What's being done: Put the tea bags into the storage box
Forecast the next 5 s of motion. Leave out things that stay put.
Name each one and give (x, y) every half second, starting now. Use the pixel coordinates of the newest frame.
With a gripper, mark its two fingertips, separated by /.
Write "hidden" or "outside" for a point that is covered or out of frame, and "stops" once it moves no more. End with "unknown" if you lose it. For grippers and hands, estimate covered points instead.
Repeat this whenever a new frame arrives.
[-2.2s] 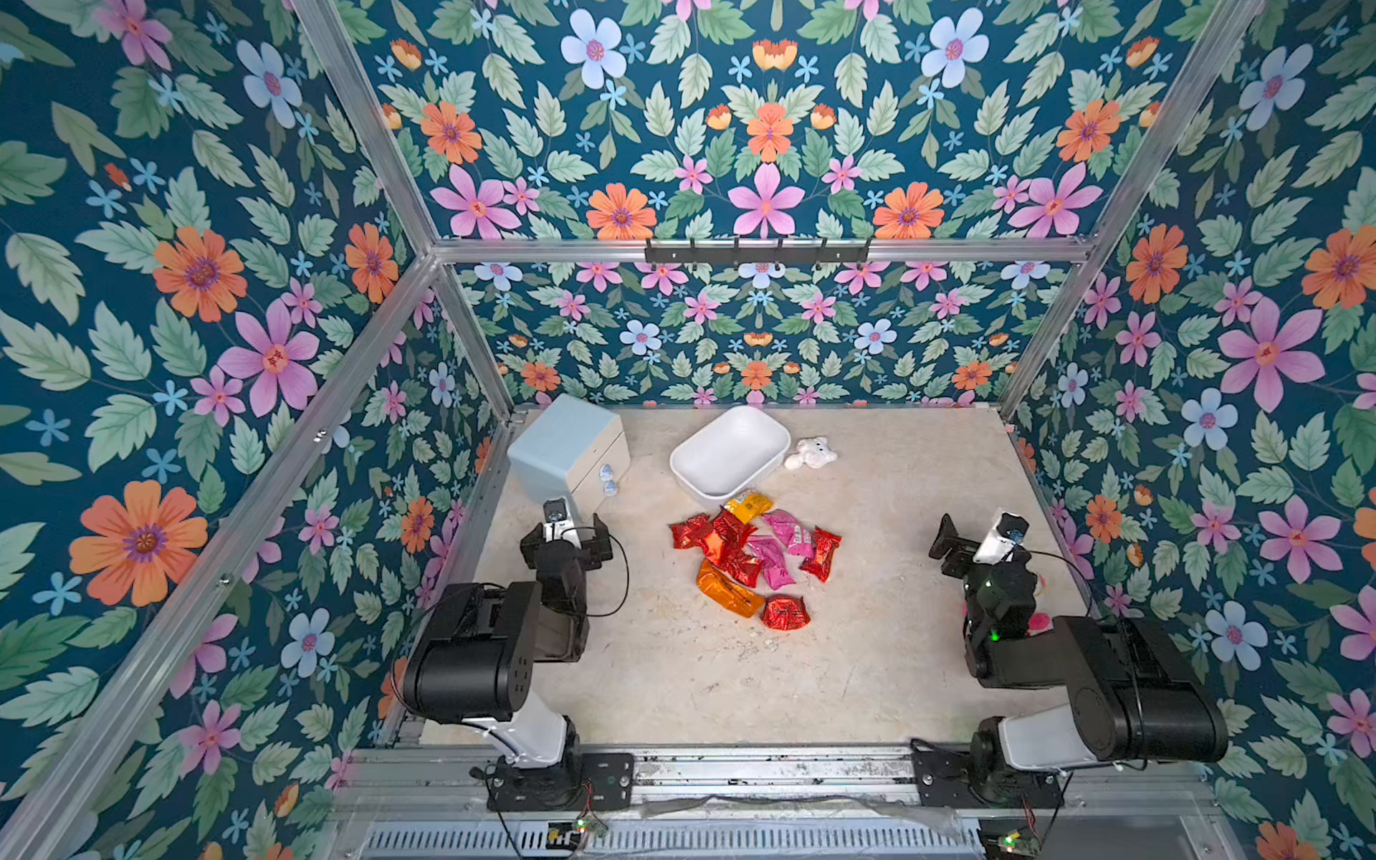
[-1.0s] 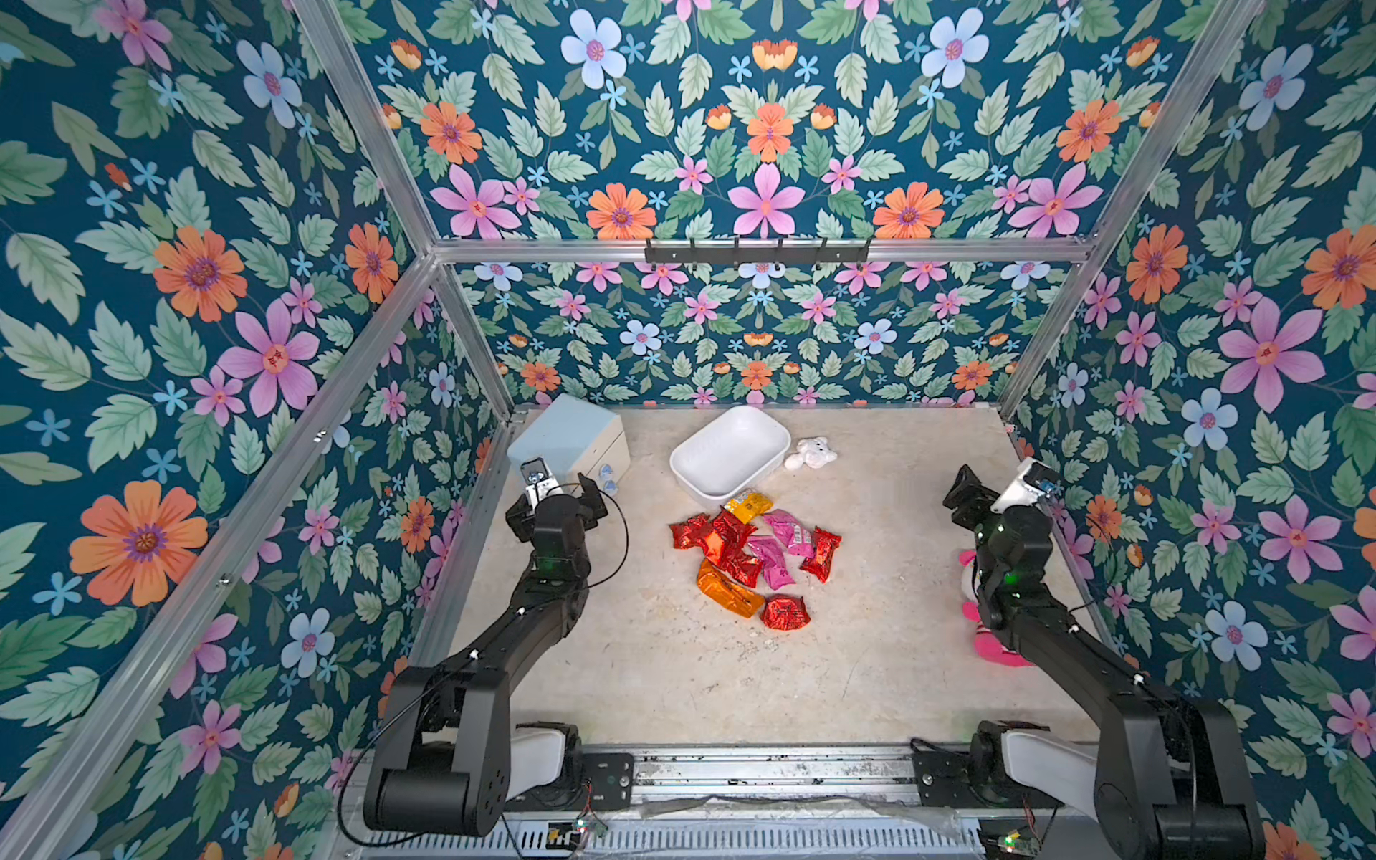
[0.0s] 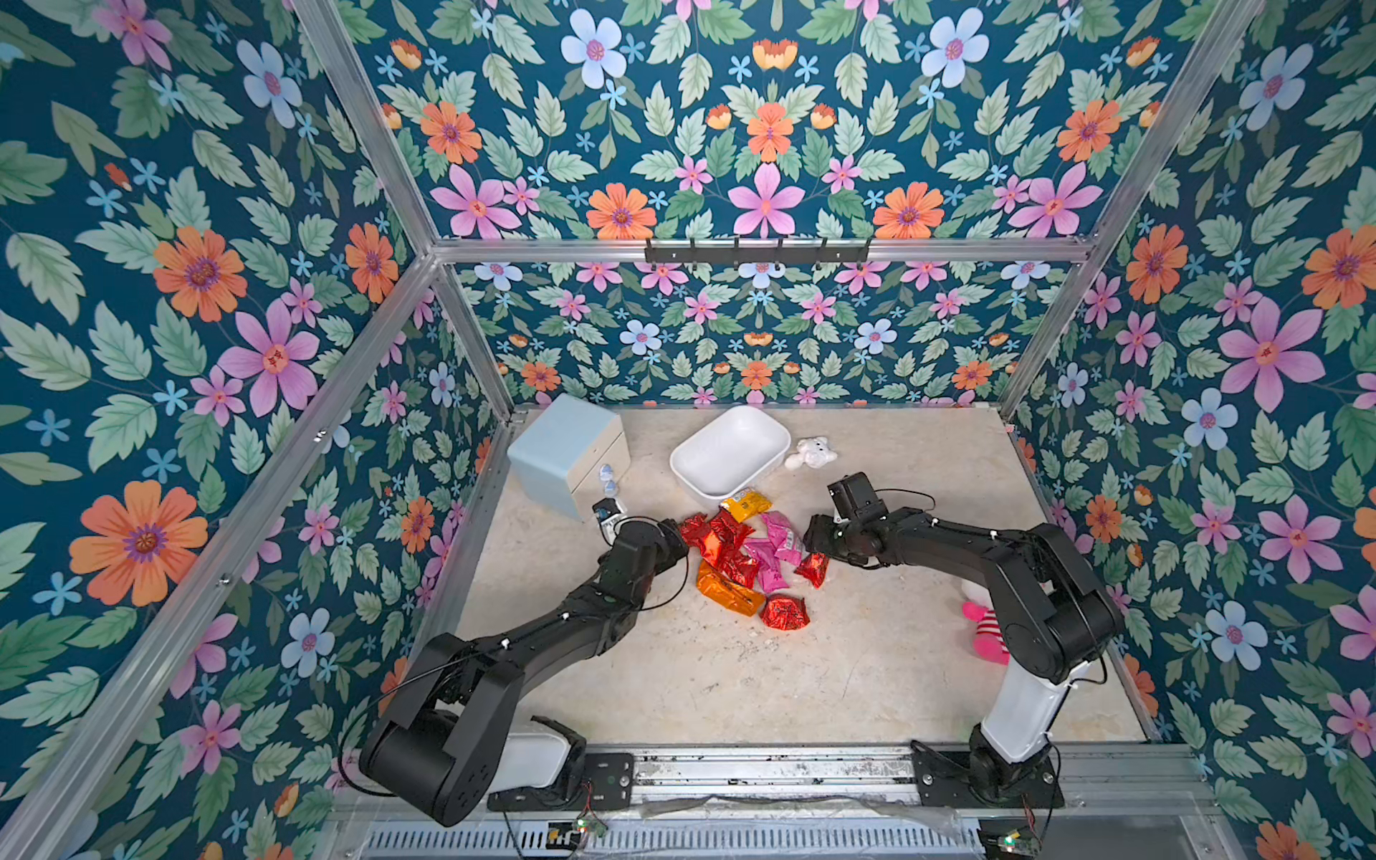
red tea bag: (817, 561) (812, 541) (793, 494) (765, 476) (737, 473) stops
pink tea bag: (783, 533) (779, 523) (781, 510) (791, 518) (791, 518) (795, 520) (795, 520) (793, 520) (791, 520) (783, 492) (730, 444)
right gripper: (808, 550)/(815, 527) (812, 531)/(815, 520) (794, 483)/(797, 473) (767, 465)/(769, 455) (740, 462)/(742, 454) (742, 458)/(750, 432) (780, 512)/(789, 486) (776, 529)/(785, 505) (783, 527)/(785, 514) (776, 501)/(778, 488) (729, 453)/(732, 440)

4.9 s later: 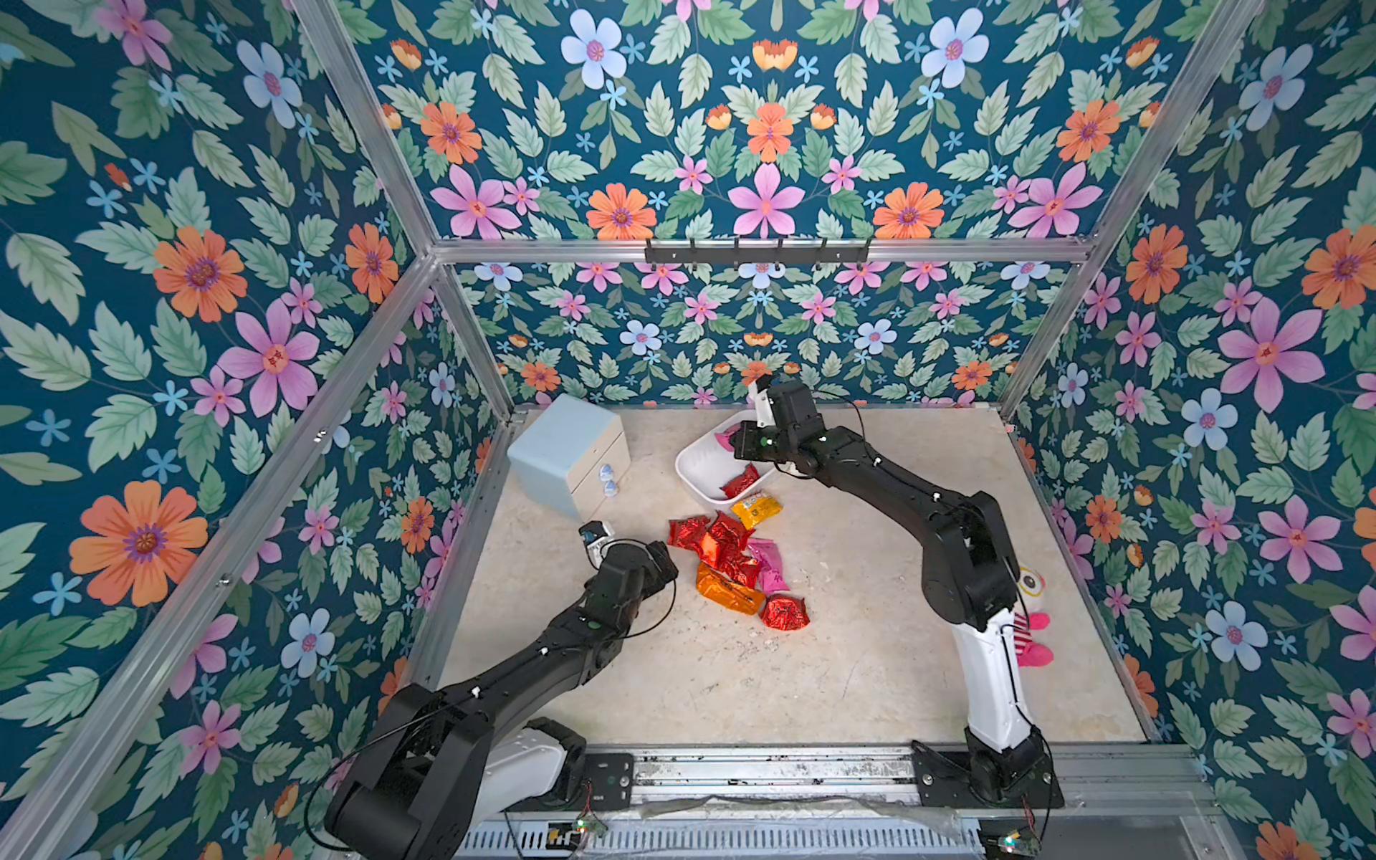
pink tea bag: (733, 439) (718, 467) stops
yellow tea bag: (755, 512) (755, 512) (755, 512) (753, 512) (751, 513) (759, 512) (772, 510) (771, 474) (742, 434) (744, 458) (746, 456)
right gripper: (733, 449)/(735, 436) (714, 469)/(718, 456) (731, 477)/(744, 454) (750, 525)/(763, 501) (745, 516)/(758, 501) (756, 516)/(763, 507) (772, 522)/(778, 512) (770, 489)/(777, 479) (740, 447)/(746, 439) (740, 460)/(750, 445) (755, 507)/(770, 486)

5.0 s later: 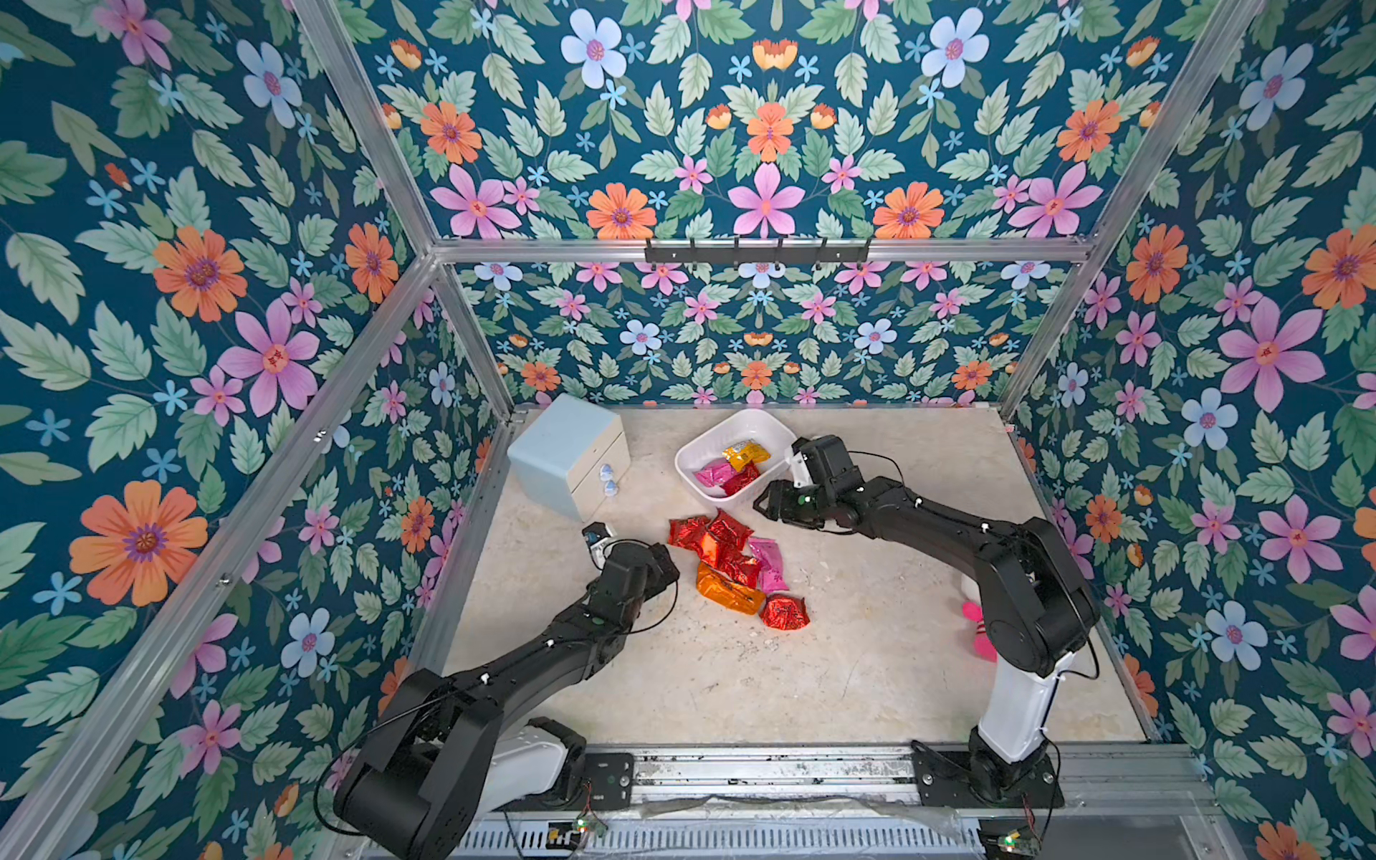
pink tea bag: (765, 563) (765, 563) (762, 559) (764, 525) (760, 456) (760, 429) stops
left gripper: (660, 544)/(679, 574) (664, 544)/(682, 572) (664, 543)/(682, 571) (665, 541)/(682, 569) (664, 543)/(681, 571) (669, 546)/(684, 574) (682, 542)/(693, 570) (694, 535)/(703, 561) (705, 535)/(707, 559) (702, 540)/(704, 552) (705, 521)/(707, 532)
right gripper: (755, 507)/(770, 486) (761, 568)/(770, 542) (764, 561)/(768, 548) (768, 526)/(771, 513) (759, 462)/(762, 449) (753, 440)/(755, 425) (762, 456)/(766, 435) (776, 475)/(783, 449) (794, 497)/(799, 471) stops

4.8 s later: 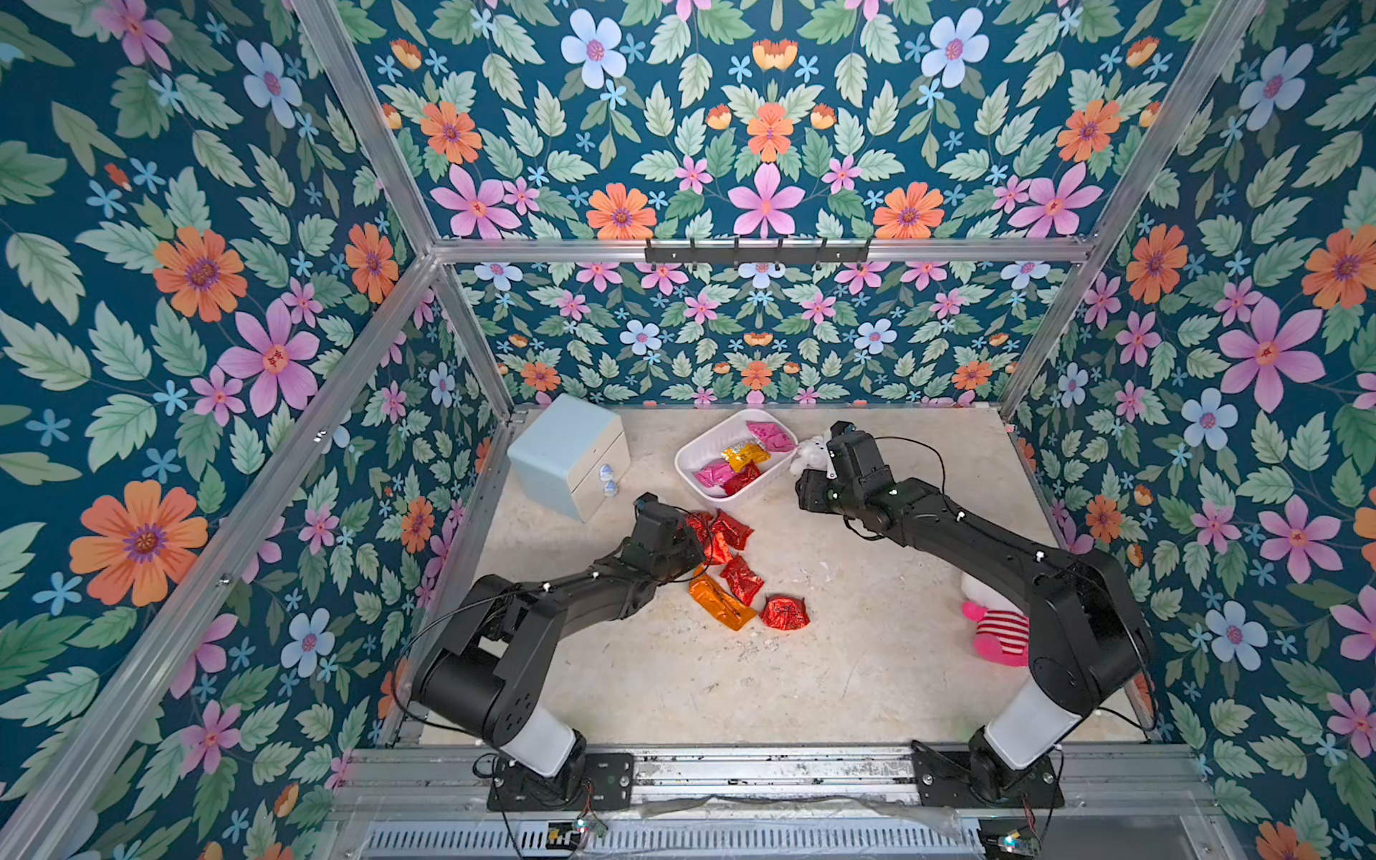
red tea bag: (707, 546) (719, 491) (727, 469) stops
red tea bag: (731, 531) (731, 531) (731, 531) (731, 531) (730, 530) (729, 528) (733, 527) (748, 534) (762, 489) (743, 429) (738, 445)
left gripper: (701, 540)/(703, 550) (714, 485)/(716, 496) (722, 463)/(724, 474) (725, 452)/(730, 474) (699, 476)/(708, 505) (684, 510)/(692, 540) (683, 513)/(691, 543) stops
right gripper: (800, 501)/(804, 475) (805, 504)/(809, 478) (807, 509)/(812, 483) (802, 515)/(806, 490) (751, 535)/(758, 511) (719, 535)/(728, 512) (733, 535)/(735, 522) (750, 541)/(752, 528) (751, 499)/(753, 486) (739, 446)/(741, 433) (738, 458)/(740, 442)

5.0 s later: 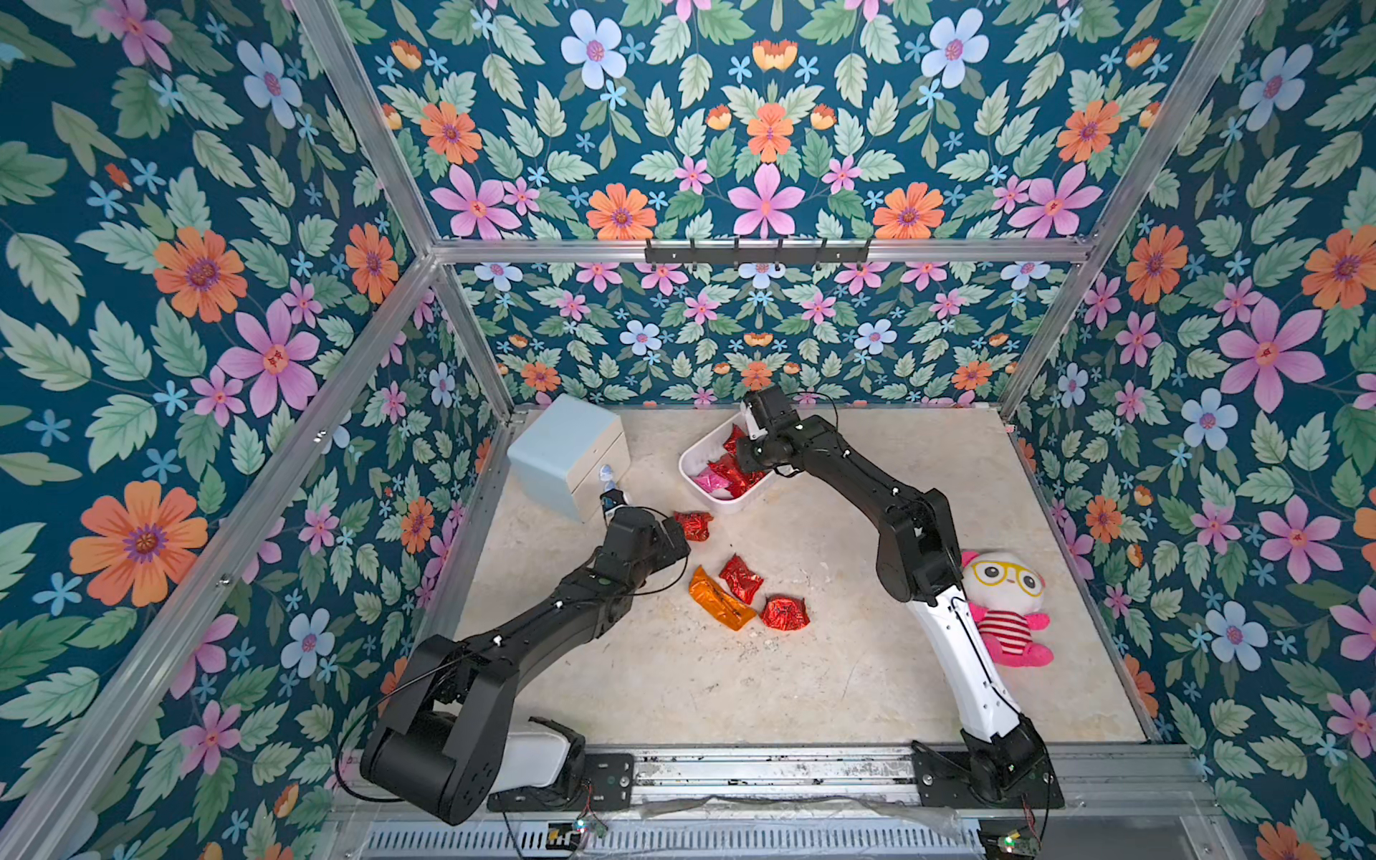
red tea bag: (690, 525) (690, 525) (694, 522) (696, 521) (697, 522) (697, 522) hidden hidden hidden hidden (722, 456)
left gripper: (675, 518)/(686, 550) (684, 516)/(692, 546) (697, 510)/(705, 537) (692, 508)/(702, 537) (687, 509)/(698, 539) (696, 515)/(702, 534) (710, 518)/(714, 531) (717, 519)/(721, 532) (716, 522)/(720, 535) (714, 499)/(718, 512) (722, 449)/(725, 462)
right gripper: (737, 458)/(740, 443) (746, 454)/(750, 428) (768, 479)/(772, 454) (778, 492)/(783, 466) (785, 504)/(790, 478) (785, 507)/(790, 482) (786, 510)/(790, 484) (787, 514)/(791, 489) (789, 518)/(793, 492) stops

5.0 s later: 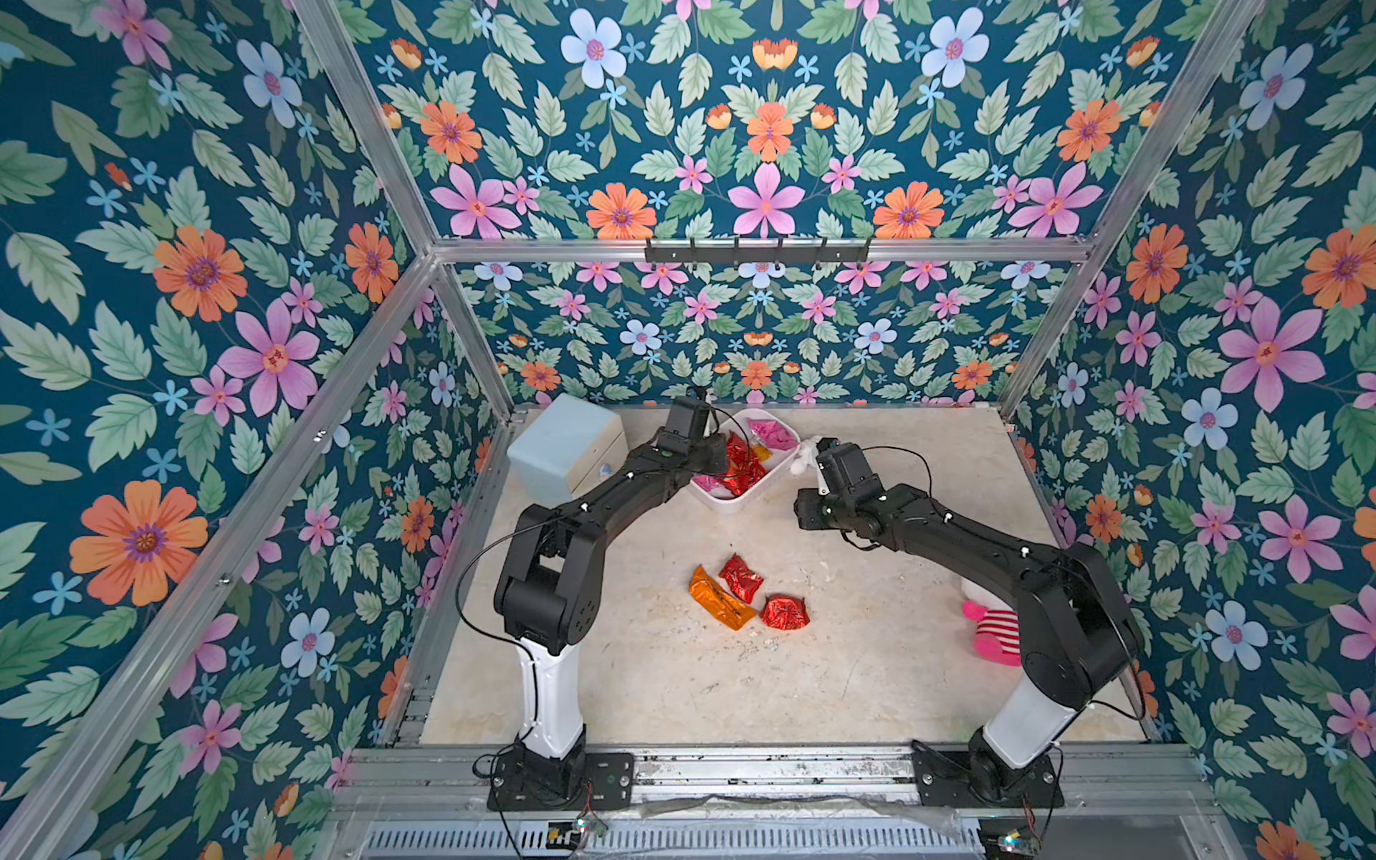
red tea bag: (785, 613) (785, 613) (785, 613) (785, 613) (783, 623) (789, 621) (763, 520) (720, 477) stops
left gripper: (722, 449)/(725, 462) (720, 447)/(722, 464) (722, 445)/(727, 473) (701, 462)/(709, 490) (688, 486)/(697, 516) (686, 492)/(694, 522) (673, 505)/(684, 535) (662, 522)/(673, 553) stops
right gripper: (798, 520)/(802, 494) (800, 527)/(804, 501) (795, 533)/(800, 507) (770, 598)/(774, 572) (776, 626)/(774, 600) (785, 621)/(783, 606) (759, 520)/(757, 505) (716, 479)/(714, 464) (707, 494)/(705, 475) (729, 510)/(727, 484) (721, 574)/(723, 548)

